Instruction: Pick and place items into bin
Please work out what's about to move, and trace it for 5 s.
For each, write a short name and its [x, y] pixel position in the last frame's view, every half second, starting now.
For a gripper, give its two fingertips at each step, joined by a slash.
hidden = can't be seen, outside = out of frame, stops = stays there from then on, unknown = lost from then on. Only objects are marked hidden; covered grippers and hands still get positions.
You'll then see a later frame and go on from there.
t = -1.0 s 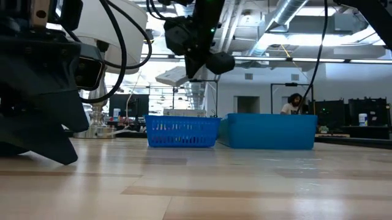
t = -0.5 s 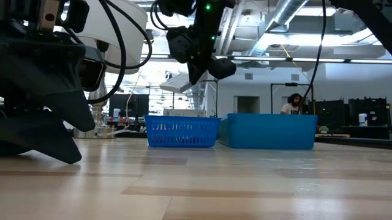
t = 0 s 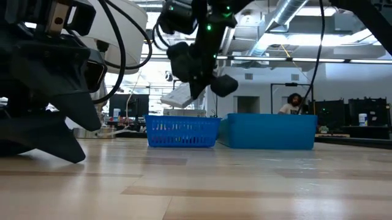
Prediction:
white carton box: [182, 95] [185, 103] [189, 111] hidden hidden hidden hidden hidden hidden hidden hidden
robot's left gripper: [77, 171]/[91, 147] [77, 173]/[91, 150] [79, 172]/[94, 149] [79, 172]/[94, 149] [79, 172]/[94, 149] [91, 147]/[101, 128] [126, 6]/outside outside outside [89, 23]/[83, 5] [90, 49]/[86, 34]
robot's right gripper: [194, 99]/[194, 99] [193, 101]/[193, 101] [198, 108]/[198, 108] [205, 114]/[205, 114] [208, 115]/[204, 113] [207, 75]/[205, 72] outside outside outside outside [343, 13]/[333, 21]

